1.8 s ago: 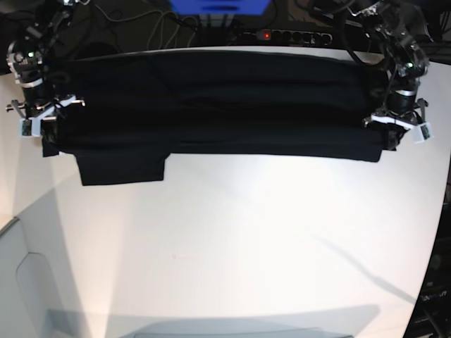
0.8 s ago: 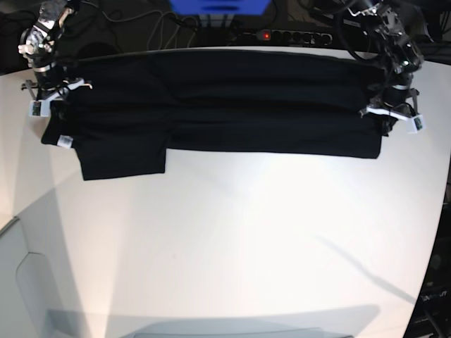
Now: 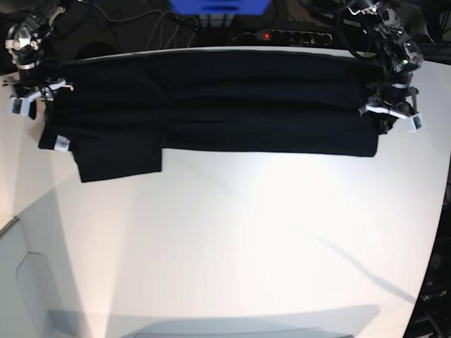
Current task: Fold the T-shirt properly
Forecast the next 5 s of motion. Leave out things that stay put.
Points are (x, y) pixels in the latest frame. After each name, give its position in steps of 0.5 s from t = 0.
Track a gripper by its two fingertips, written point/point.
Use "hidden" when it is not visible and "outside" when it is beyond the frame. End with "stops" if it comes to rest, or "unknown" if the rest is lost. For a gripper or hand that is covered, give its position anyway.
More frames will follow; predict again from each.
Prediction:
black T-shirt: (208, 106) (203, 106) (194, 104) (186, 103) stops
robot's right gripper: (53, 121)/(38, 120) (44, 138)/(27, 136) (56, 110)/(40, 107) (31, 119)/(14, 115) (49, 100)/(33, 97) (56, 160)/(37, 159) (76, 181)/(59, 181) (75, 178)/(58, 178) (71, 176)/(70, 176) (55, 167)/(53, 167) (41, 138)/(39, 138)

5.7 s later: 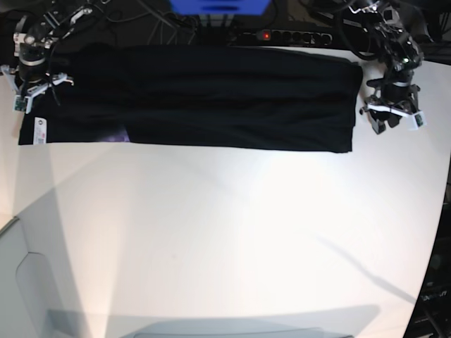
black T-shirt: (189, 98) (195, 102) (200, 106) (202, 107) (202, 107) (202, 109) (206, 112) stops
robot's left gripper: (389, 127)/(377, 132) (399, 132)/(388, 137) (383, 109)/(369, 115) (367, 100)/(353, 105) (368, 100)/(354, 105) (363, 102)/(360, 104) (381, 103)/(381, 103) (391, 110)/(390, 110) (389, 106)/(389, 106) (394, 102)/(380, 110) (378, 110)/(358, 116)
robot's right gripper: (34, 106)/(33, 106) (51, 100)/(50, 99) (66, 120)/(64, 120) (66, 120)/(65, 120) (67, 120)/(65, 120) (67, 123)/(65, 122) (68, 124)/(67, 124) stops

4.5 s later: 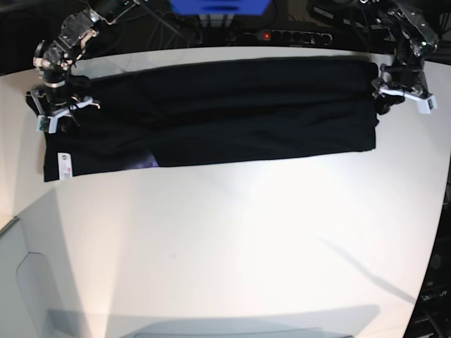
black T-shirt: (208, 114) (208, 114) (208, 114) (208, 114) (207, 114) (197, 115) (186, 116) (174, 117) (165, 118) (161, 119) (159, 120)
robot's left gripper: (394, 102)/(380, 110) (378, 110)/(358, 116) (382, 107)/(363, 114) (375, 110)/(359, 116) (364, 111)/(362, 112) (358, 122)/(356, 123) (290, 131)/(287, 130) (237, 139)/(234, 138) (196, 138)/(193, 136) (177, 140)/(175, 139) (166, 136)/(163, 134)

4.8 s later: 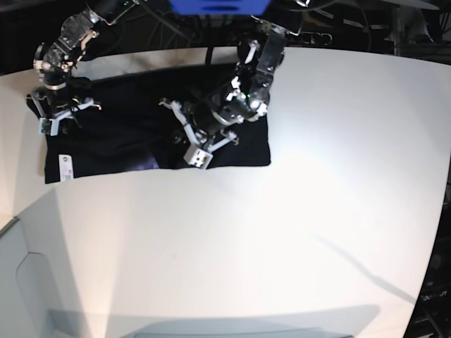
black T-shirt: (160, 120) (159, 120) (158, 120) (158, 120) (158, 121) (159, 118) (160, 115) (159, 115) (159, 123) (161, 128) (164, 130)
robot's left gripper: (175, 138)/(173, 137) (167, 139)/(164, 137) (168, 143)/(164, 140) (169, 157)/(144, 142) (231, 161)/(231, 161) (183, 111)/(183, 111) (169, 129)/(169, 129) (265, 149)/(265, 149) (255, 159)/(255, 159) (270, 170)/(270, 170) (271, 170)/(271, 170)
robot's right gripper: (74, 127)/(73, 127) (78, 128)/(76, 128) (78, 128)/(76, 128) (78, 128)/(76, 128) (78, 128)/(76, 128) (78, 128)/(77, 128) (78, 128)/(77, 128) (78, 129)/(77, 129) (78, 129)/(77, 129) (78, 126)/(65, 125) (73, 136)/(51, 132)

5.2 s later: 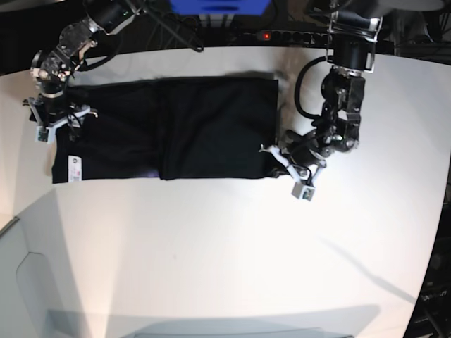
black T-shirt: (166, 130) (166, 134) (153, 130) (155, 131) (177, 134) (204, 137) (214, 136) (218, 135) (222, 133) stops
robot's left gripper: (271, 170)/(271, 170) (272, 171)/(272, 171) (295, 180)/(295, 180) (310, 176)/(310, 176) (303, 164)/(303, 164) (274, 163)/(274, 163) (272, 162)/(272, 162) (304, 150)/(303, 150) (388, 142)/(388, 142) stops
robot's right gripper: (76, 137)/(56, 134) (72, 141)/(66, 139) (59, 132)/(56, 131) (69, 155)/(65, 155) (134, 158)/(130, 160) (208, 162)/(204, 165) (255, 132)/(252, 135) (256, 135)/(254, 138) (257, 136)/(254, 140) (254, 128)/(243, 141) (248, 127)/(235, 142)

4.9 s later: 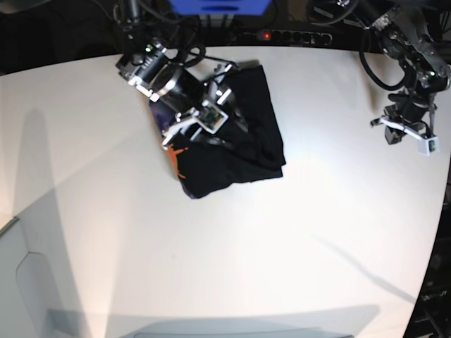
robot's left gripper: (389, 141)/(389, 141) (390, 141)/(390, 141) (389, 141)/(389, 141) (392, 140)/(392, 140) (407, 138)/(407, 138) (407, 138)/(407, 138) (407, 137)/(407, 137) (408, 137)/(407, 137) (389, 140)/(379, 143) (364, 144)/(348, 148) (375, 139)/(359, 144)
robot's right gripper: (245, 126)/(233, 141) (214, 152)/(193, 168) (219, 139)/(201, 154) (229, 116)/(227, 118) (257, 72)/(256, 74) (270, 61)/(256, 82) (265, 80)/(250, 101) (286, 65)/(274, 86) (221, 141)/(201, 158) (185, 180)/(184, 181) (194, 180)/(193, 180)

